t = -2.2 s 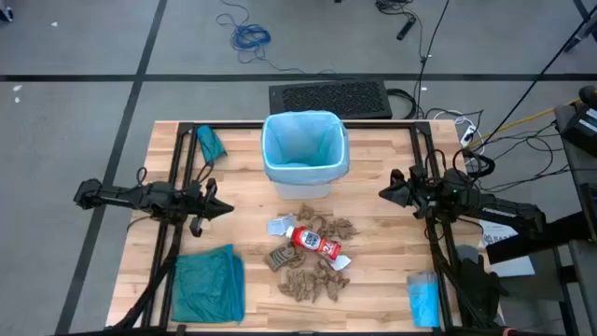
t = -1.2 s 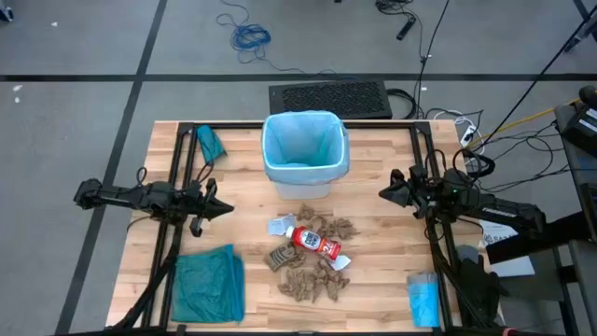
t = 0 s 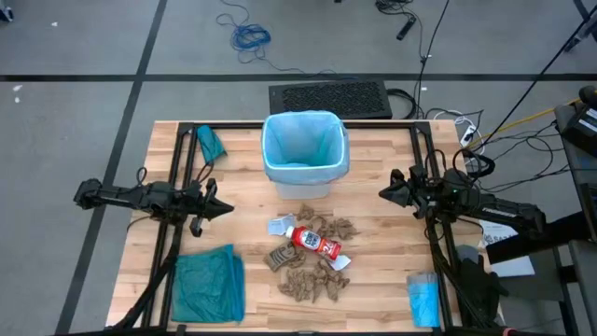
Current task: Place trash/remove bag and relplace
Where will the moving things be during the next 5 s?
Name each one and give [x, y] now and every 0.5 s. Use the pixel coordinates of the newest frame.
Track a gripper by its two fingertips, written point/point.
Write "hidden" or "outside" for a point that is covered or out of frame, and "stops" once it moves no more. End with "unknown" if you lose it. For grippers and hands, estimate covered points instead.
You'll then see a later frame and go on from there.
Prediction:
robot's left gripper: [235, 211]/[235, 211] [235, 206]/[235, 206] [236, 204]/[236, 204] [230, 181]/[230, 181] [230, 176]/[230, 176] [213, 170]/[213, 170] [197, 148]/[197, 148] [193, 138]/[193, 138] [177, 131]/[177, 131] stops
robot's right gripper: [379, 194]/[379, 194] [387, 189]/[387, 189] [385, 178]/[385, 178] [386, 172]/[386, 172] [386, 172]/[386, 172] [408, 159]/[408, 159] [438, 132]/[438, 132] [407, 128]/[407, 128] [396, 128]/[396, 128] [389, 128]/[389, 128] [389, 128]/[389, 128]

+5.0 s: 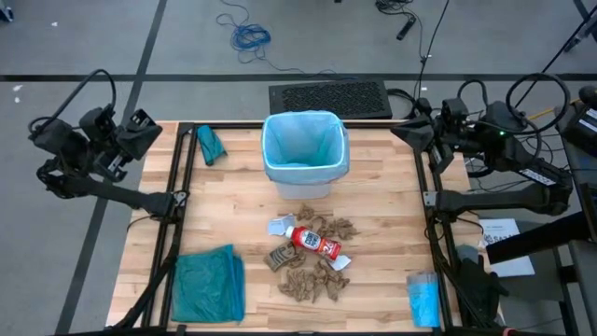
robot's left gripper: [173, 130]/[173, 130] [173, 130]/[173, 130] [173, 130]/[173, 130] [173, 130]/[173, 130] [173, 130]/[173, 130] [173, 130]/[173, 130] [174, 129]/[174, 129] [184, 138]/[184, 138] [191, 143]/[191, 143] [196, 143]/[196, 143] [199, 143]/[199, 143]
robot's right gripper: [389, 128]/[389, 128] [389, 129]/[389, 129] [389, 129]/[389, 129] [389, 129]/[389, 129] [388, 130]/[388, 130] [387, 127]/[387, 127] [387, 127]/[387, 127] [375, 150]/[375, 150] [356, 207]/[356, 207] [361, 229]/[361, 229] [351, 237]/[357, 230]

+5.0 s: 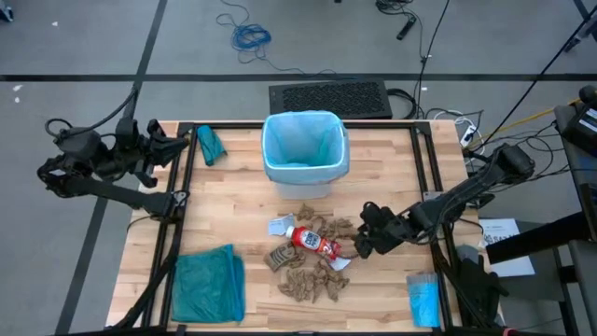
crumpled brown paper: [344, 229] [344, 229] [344, 229] [343, 225] [342, 217] [339, 206] [325, 183] [312, 161] [304, 150] [302, 155] [301, 161]
robot's left gripper: [199, 143]/[199, 143] [202, 144]/[202, 144] [202, 144]/[202, 144] [202, 143]/[202, 143] [202, 143]/[202, 143] [202, 143]/[202, 143] [202, 141]/[202, 141] [218, 150]/[218, 150] [224, 153]/[224, 153] [224, 155]/[224, 155] [228, 157]/[228, 157]
robot's right gripper: [351, 237]/[357, 230] [347, 224]/[354, 219] [344, 228]/[350, 222] [346, 226]/[347, 226] [346, 223]/[346, 223] [346, 205]/[346, 205] [342, 156]/[342, 156] [311, 144]/[311, 144] [305, 146]/[307, 143] [308, 143]/[312, 139] [329, 156]/[332, 150]

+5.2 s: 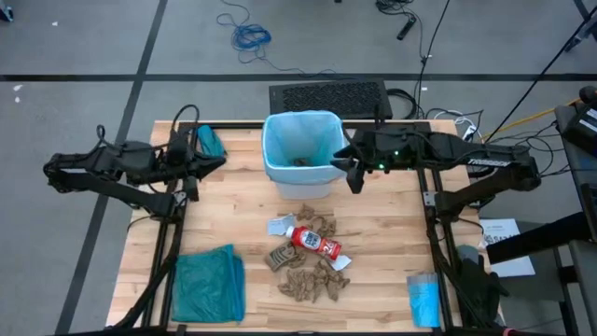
red bottle with white cap: [314, 242] [314, 242] [314, 242] [314, 242] [314, 242] [314, 242] [314, 242] [314, 242] [314, 242] [312, 243] [308, 231]
crumpled brown paper: [332, 281] [332, 281] [332, 281] [332, 281] [332, 281] [332, 281] [332, 281] [332, 281] [332, 282] [332, 289] [331, 299]
robot's left gripper: [232, 162]/[232, 162] [245, 188]/[245, 188] [261, 205]/[261, 205] [271, 230]/[271, 230] [272, 238]/[272, 238] [275, 238]/[275, 238] [277, 238]/[277, 238] [283, 246]/[283, 246] [289, 251]/[289, 251] [284, 249]/[284, 249] [270, 242]/[270, 242]
robot's right gripper: [330, 163]/[333, 157] [340, 163]/[343, 157] [350, 167]/[353, 162] [353, 189]/[357, 183] [355, 198]/[359, 192] [347, 212]/[351, 206] [333, 235]/[336, 228] [326, 247]/[329, 238] [321, 251]/[327, 235] [316, 254]/[324, 240] [308, 254]/[311, 249]

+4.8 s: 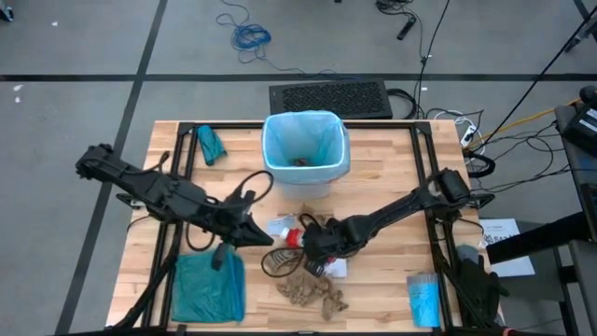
red bottle with white cap: [309, 245] [306, 211] [306, 122] [303, 122] [299, 121] hidden hidden hidden hidden hidden hidden
robot's right gripper: [310, 255]/[313, 250] [305, 226]/[308, 221] [303, 139]/[308, 134] [297, 136]/[308, 123] [300, 136]/[311, 123] [300, 136]/[312, 122] [299, 136]/[312, 122] [303, 186]/[310, 172] [322, 232]/[329, 222] [331, 236]/[338, 230] [328, 226]/[335, 220]

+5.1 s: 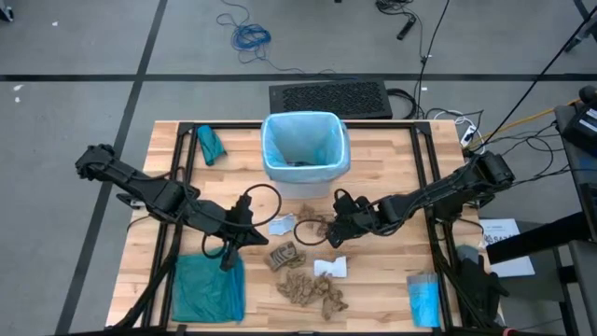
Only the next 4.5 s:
crumpled brown paper: [322, 226] [321, 225] [319, 224] [307, 217] [296, 210] [298, 155] hidden hidden hidden hidden
robot's left gripper: [268, 242]/[268, 242] [269, 240]/[269, 240] [269, 240]/[269, 240] [268, 240]/[268, 240] [268, 238]/[268, 238] [268, 238]/[268, 238] [268, 238]/[268, 238] [256, 216]/[256, 216] [239, 170]/[239, 170] [237, 157]/[237, 157]
robot's right gripper: [328, 226]/[334, 219] [324, 230]/[330, 223] [323, 233]/[330, 227] [317, 240]/[317, 240] [302, 217]/[302, 217] [305, 153]/[305, 153] [306, 139]/[307, 137] [298, 164]/[302, 154] [325, 180]/[329, 170] [322, 184]/[326, 174]

